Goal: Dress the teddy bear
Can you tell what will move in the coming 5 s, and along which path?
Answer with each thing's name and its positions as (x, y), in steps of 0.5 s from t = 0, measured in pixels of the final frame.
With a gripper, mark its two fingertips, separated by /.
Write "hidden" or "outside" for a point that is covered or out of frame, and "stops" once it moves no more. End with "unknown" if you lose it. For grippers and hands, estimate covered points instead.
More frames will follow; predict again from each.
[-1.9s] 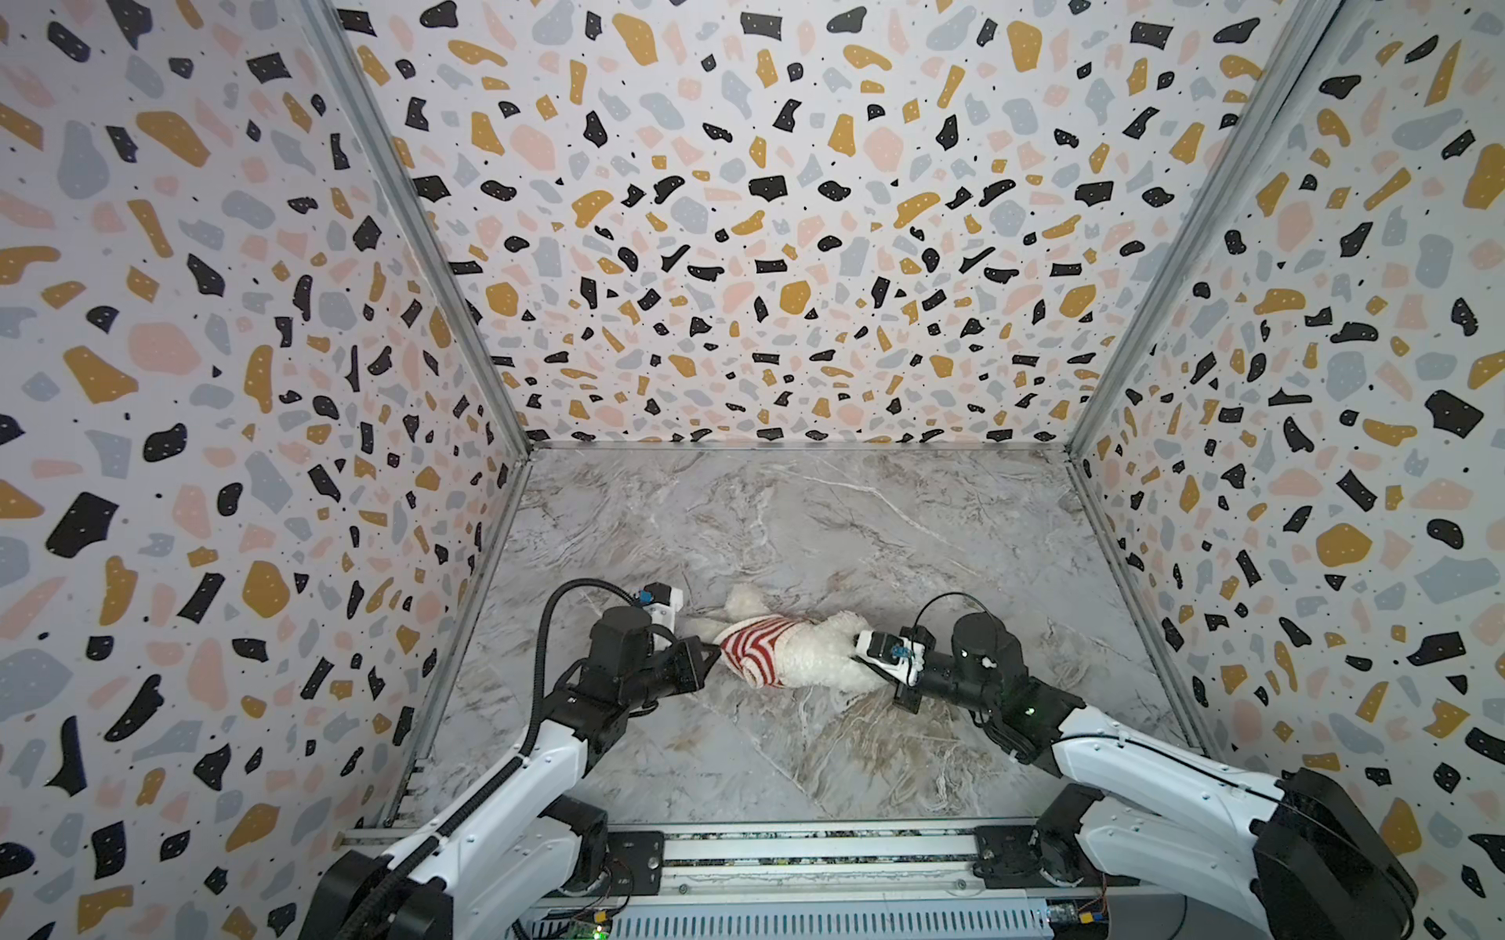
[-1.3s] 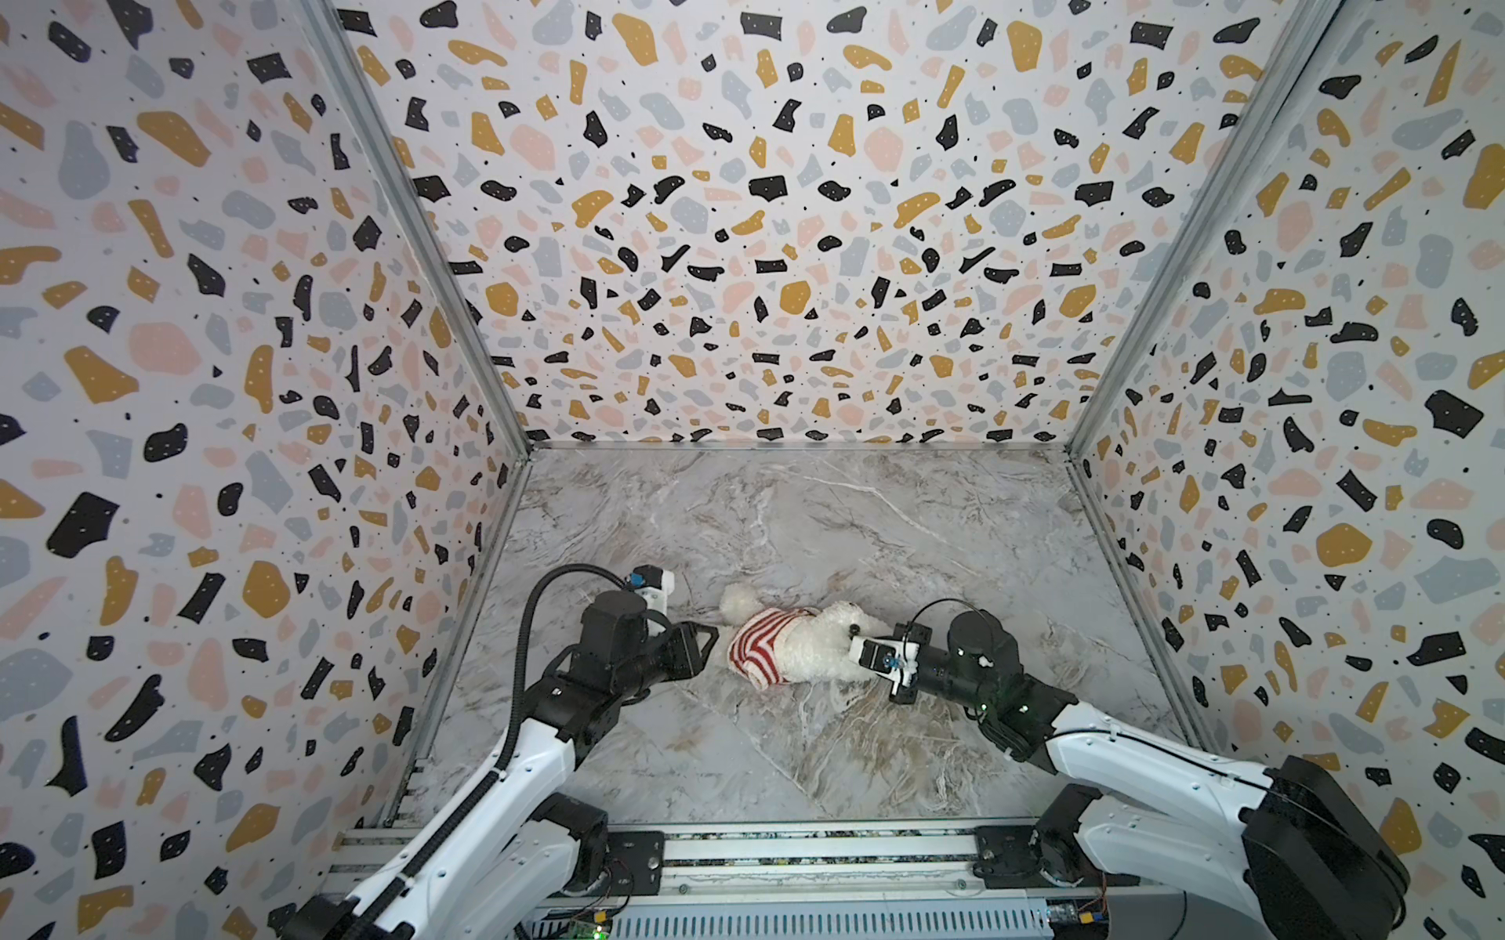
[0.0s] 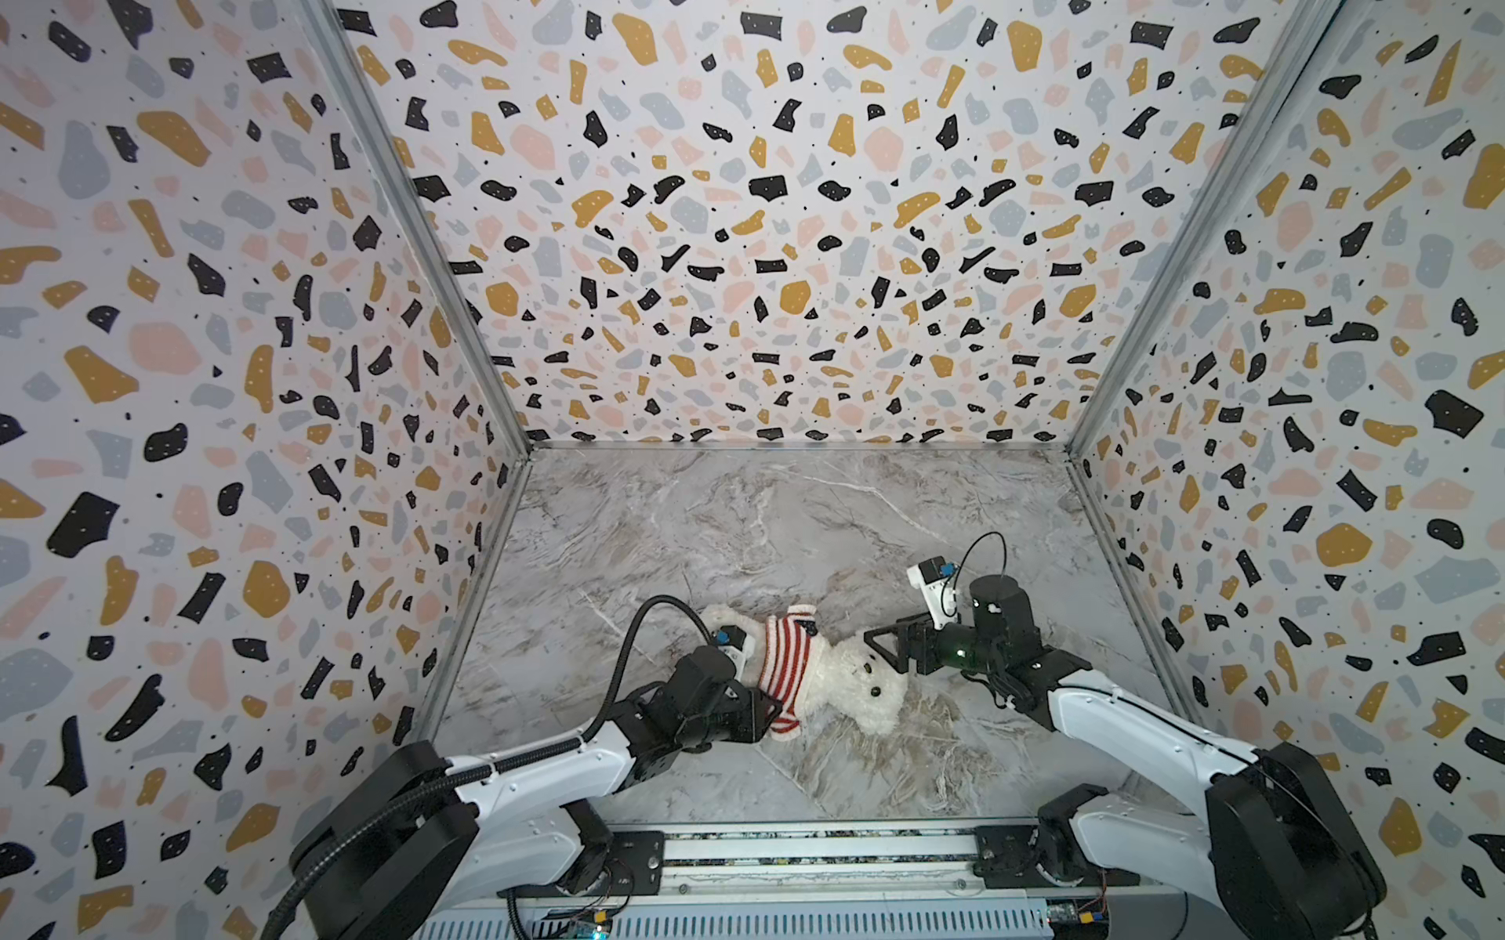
white teddy bear: (814, 667) (811, 672) (805, 676) (798, 677) (799, 673) (799, 674) (799, 674) (798, 674) (788, 652) (795, 642) (800, 640)
red-and-white striped sweater: (785, 667) (778, 672) (770, 674) (763, 674) (773, 667) (776, 665) (774, 667) (772, 667) (762, 647) (769, 638) (775, 635)
robot's left gripper: (768, 706)/(781, 706) (764, 714)/(777, 714) (759, 716)/(771, 716) (754, 716)/(766, 716) (752, 710)/(765, 709) (752, 709)/(764, 708) (753, 711)/(763, 711) (753, 711)/(763, 711) (745, 712)/(764, 711) (744, 688)/(769, 690) (760, 647)/(766, 648)
robot's right gripper: (867, 635)/(895, 626) (845, 663)/(868, 656) (845, 654)/(855, 650) (843, 648)/(847, 645) (840, 642)/(840, 642) (852, 635)/(872, 629) (867, 654)/(886, 656) (855, 663)/(861, 663) (848, 630)/(848, 630) (852, 619)/(852, 618) (851, 632)/(851, 631)

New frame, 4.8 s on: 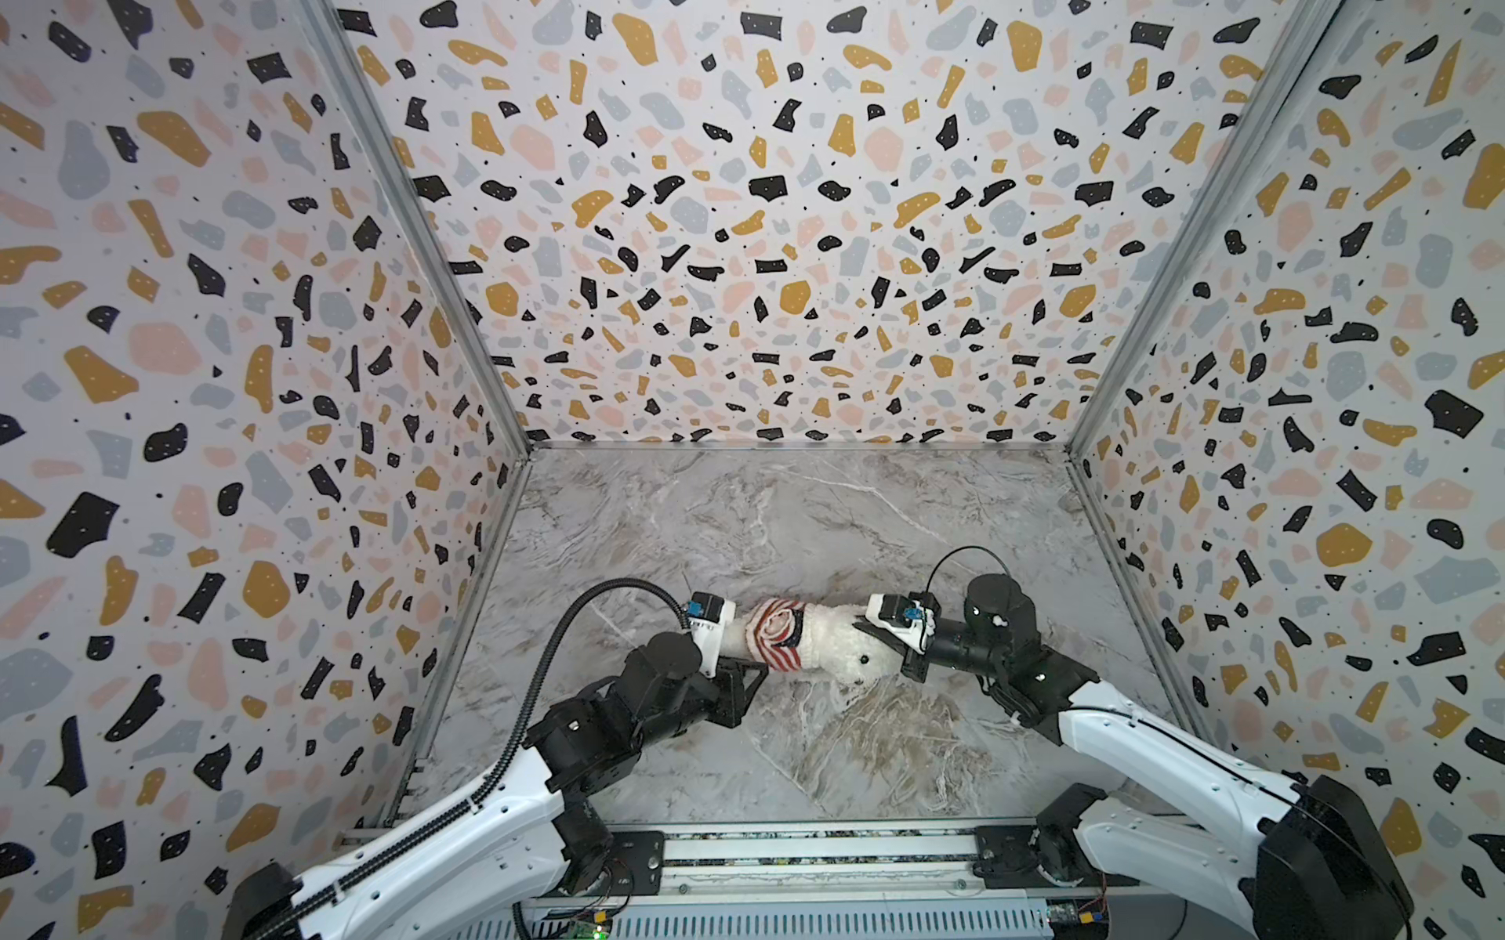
white teddy bear: (802, 639) (797, 641) (793, 643) (790, 645) (790, 646) (791, 645) (793, 644) (797, 642) (780, 638) (776, 624) (781, 609)
robot's left gripper: (751, 665)/(767, 668) (765, 650)/(765, 650) (763, 655)/(763, 655) (750, 649)/(766, 654) (768, 651)/(777, 655) (766, 651)/(783, 658) (777, 658)/(778, 658) (793, 648)/(793, 648) (781, 629)/(782, 629) (780, 606)/(780, 606) (780, 590)/(781, 589)
robot's right gripper: (854, 625)/(854, 624) (848, 639)/(848, 637) (842, 645)/(842, 644) (841, 648)/(841, 646) (838, 652)/(838, 651) (835, 652)/(835, 651) (835, 652)/(835, 650) (845, 605)/(849, 595) (841, 568)/(859, 543) (821, 710)/(839, 669) (772, 713)/(789, 672)

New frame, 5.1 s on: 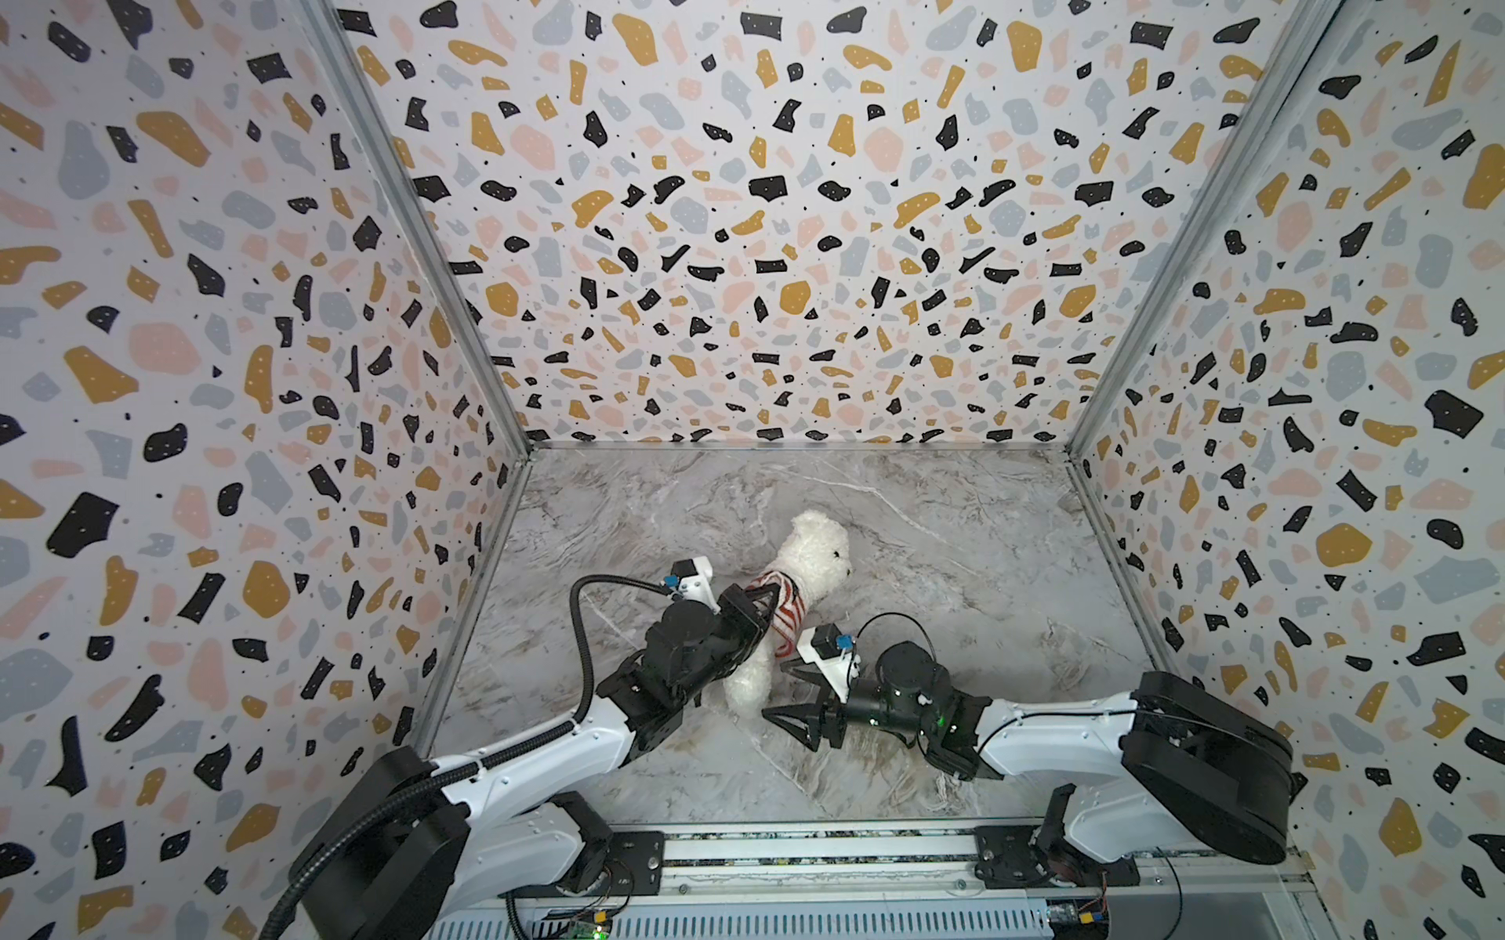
white teddy bear: (781, 606) (781, 605) (786, 593) (787, 613) (774, 644) stops
red-and-white striped sweater: (774, 609) (772, 605) (778, 595) (786, 621) (775, 653) stops
robot's left gripper: (780, 588)/(780, 588) (782, 588)/(782, 588) (780, 582)/(780, 582) (765, 611)/(765, 611) (740, 671)/(740, 671) (756, 678)/(756, 678) (765, 685)/(765, 685) (767, 688)/(767, 688) (763, 687)/(763, 687) (767, 708)/(767, 708) (767, 716)/(767, 716)
robot's right gripper: (764, 710)/(781, 670) (756, 690)/(763, 675) (807, 655)/(808, 655) (877, 624)/(877, 624) (851, 673)/(865, 657) (795, 730)/(814, 701) (785, 720)/(806, 699) (783, 693)/(783, 693) (802, 670)/(802, 669) (809, 672)/(810, 672) (814, 680)/(821, 674)

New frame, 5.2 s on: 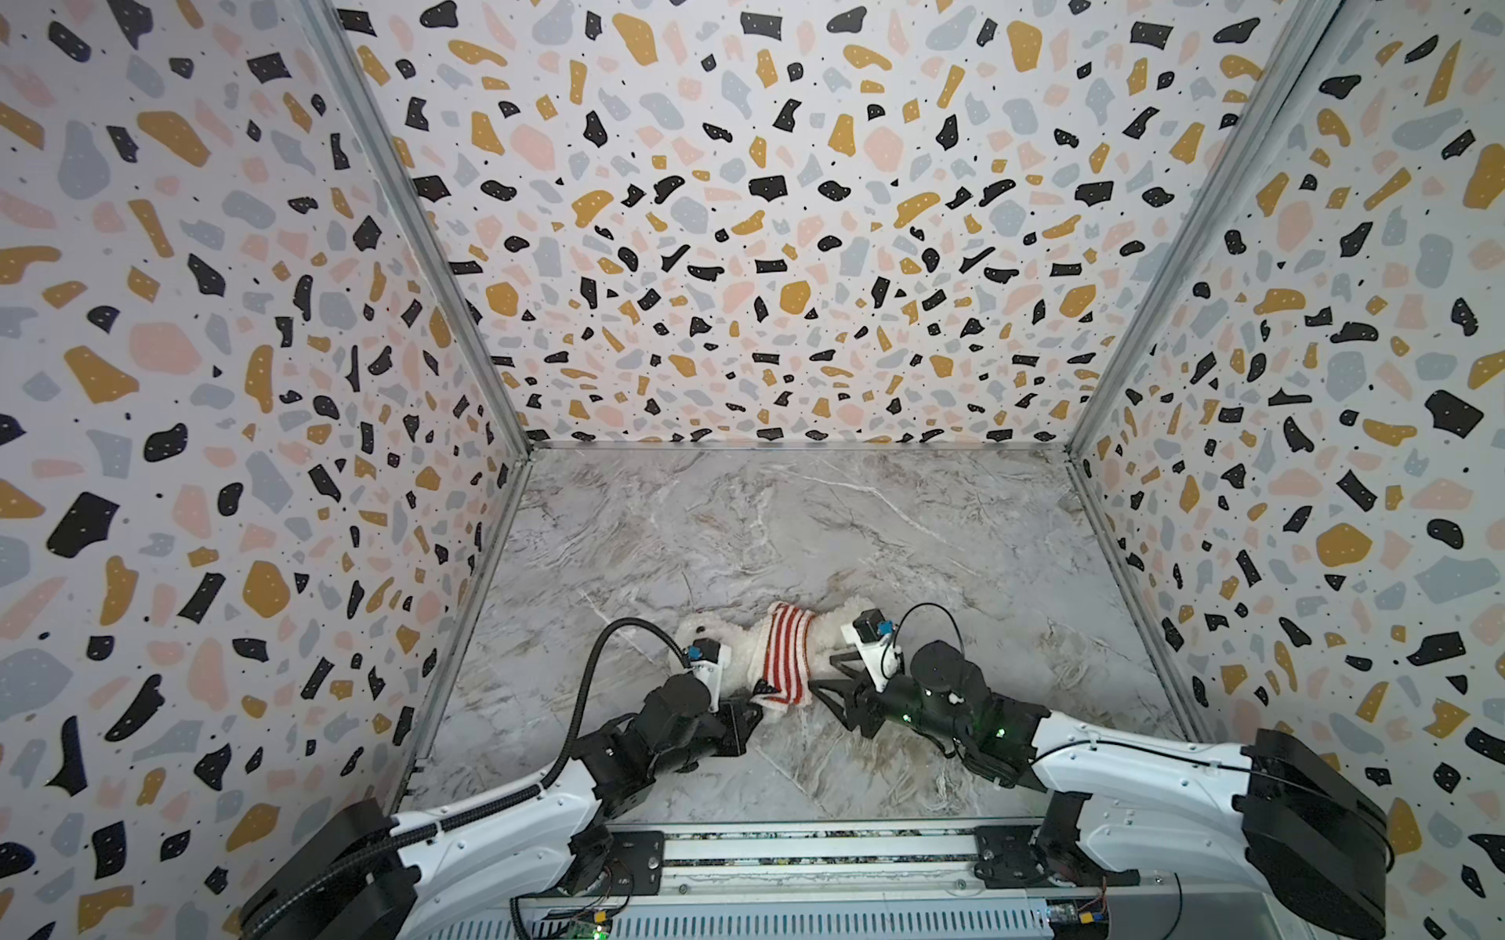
white teddy bear: (778, 651) (767, 667) (762, 667) (771, 658) (760, 660) (751, 662) (745, 665) (743, 665) (760, 663) (769, 667) (764, 679)
red-and-white striped sweater: (785, 653) (774, 672) (769, 672) (776, 667) (764, 665) (756, 668) (750, 672) (748, 672) (764, 670) (774, 674) (762, 681)
robot's left gripper: (764, 711)/(764, 711) (749, 713)/(749, 713) (742, 711)/(742, 711) (739, 703)/(739, 703) (741, 705)/(741, 705) (731, 695)/(743, 691) (720, 712)/(735, 705) (727, 708)/(727, 708) (724, 698)/(724, 698) (727, 701)/(727, 701) (726, 714)/(726, 714)
robot's right gripper: (811, 682)/(830, 662) (753, 660)/(775, 630) (768, 653)/(769, 651) (787, 637)/(788, 636) (771, 638)/(771, 638) (759, 641)/(759, 641) (755, 644)/(755, 644) (753, 645)/(753, 645) (779, 641)/(779, 641) (788, 646)/(791, 644) (732, 648)/(757, 630)

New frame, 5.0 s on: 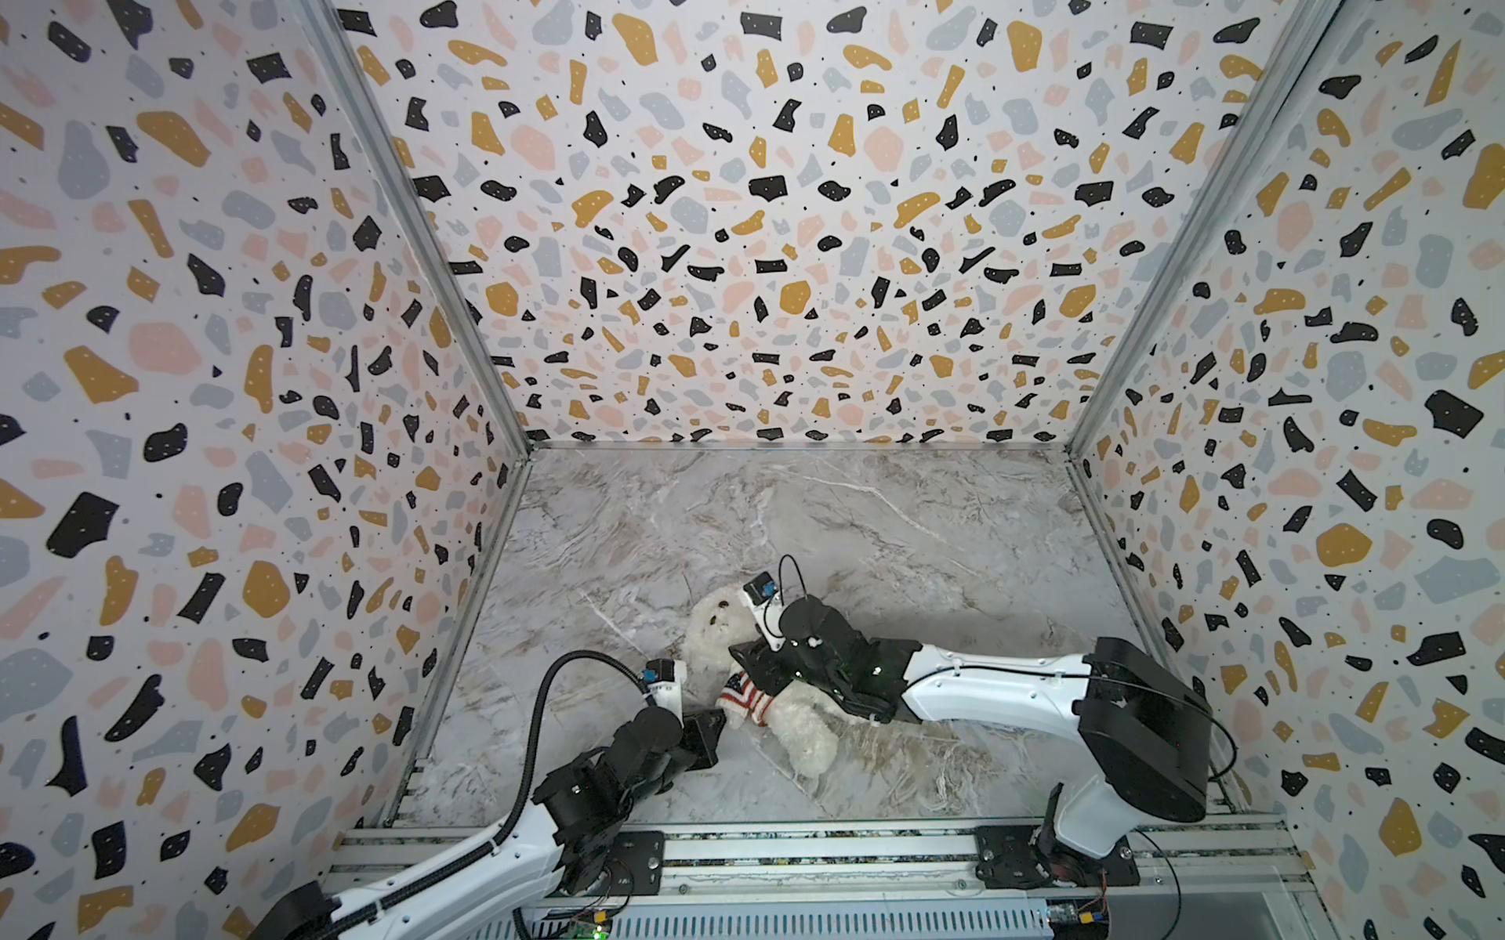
white teddy bear: (764, 679) (767, 679) (784, 677) (788, 682) stops
robot's right gripper: (732, 648)/(757, 630) (752, 658)/(763, 648) (781, 633)/(781, 633) (815, 629)/(815, 629) (798, 640)/(805, 636) (757, 666)/(772, 655) (762, 666)/(768, 662) (761, 666)/(768, 662) (771, 665)/(771, 665) (788, 656)/(788, 656) (783, 669)/(794, 658)

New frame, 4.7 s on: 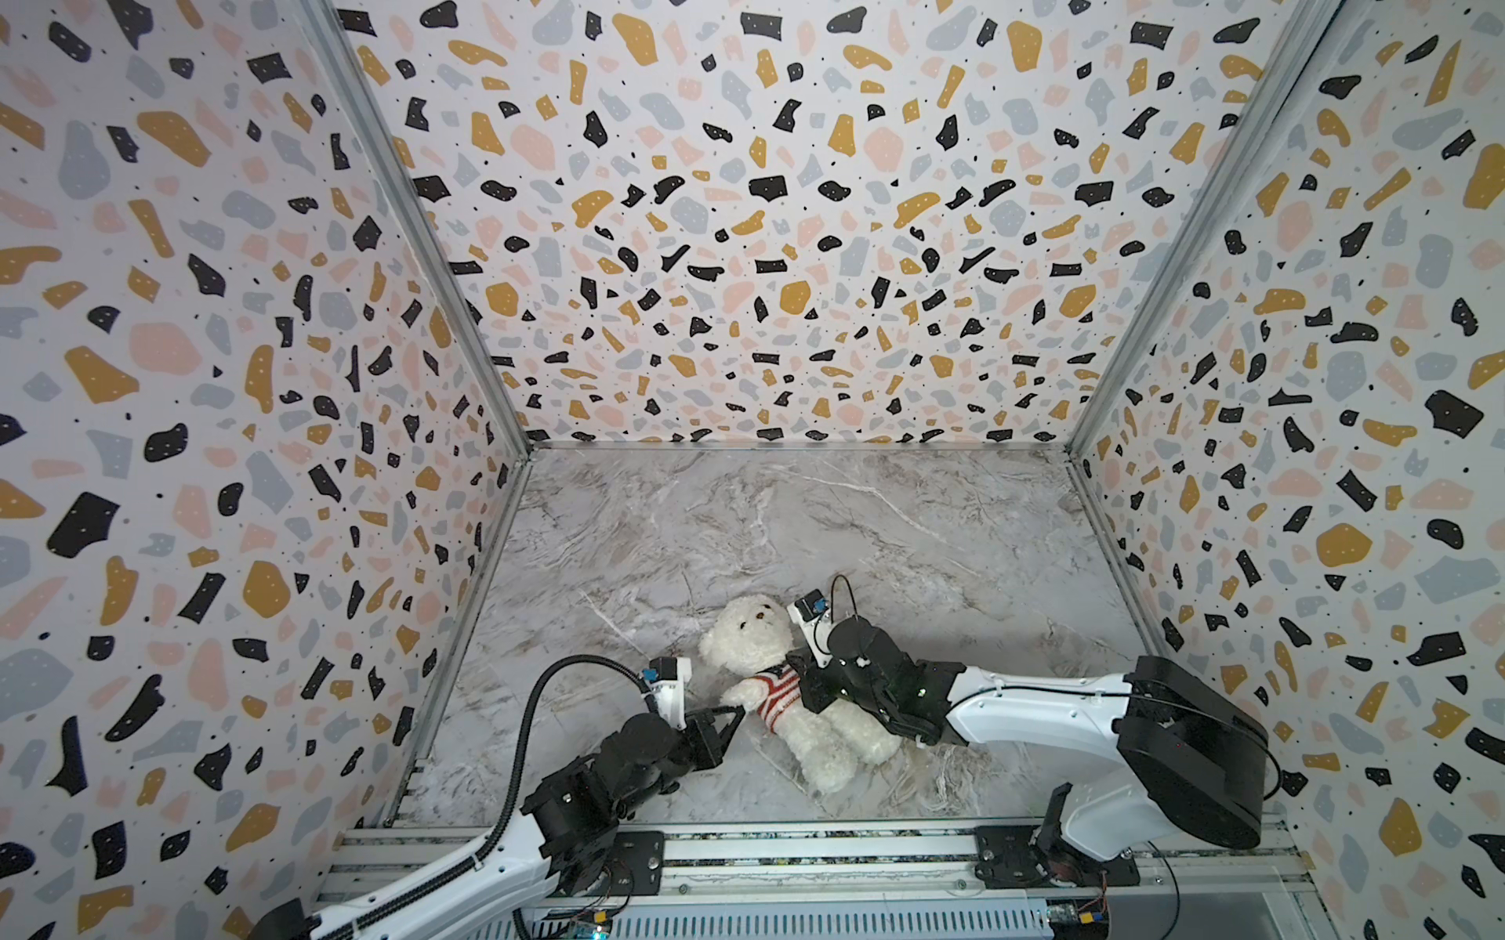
robot's left gripper: (741, 710)/(742, 710) (743, 713)/(744, 713) (745, 713)/(745, 713) (745, 712)/(746, 712) (743, 714)/(744, 714) (735, 711)/(737, 710) (720, 706)/(733, 701) (682, 699)/(702, 693) (724, 673)/(747, 671) (756, 684)/(775, 683) (738, 696)/(756, 694)
robot's right gripper: (791, 655)/(791, 655) (771, 687)/(788, 666) (784, 692)/(784, 692) (821, 666)/(821, 666) (800, 683)/(803, 679) (761, 666)/(773, 650) (757, 677)/(764, 670) (759, 676)/(766, 668) (796, 634)/(805, 626) (806, 672)/(813, 666) (785, 695)/(790, 690)

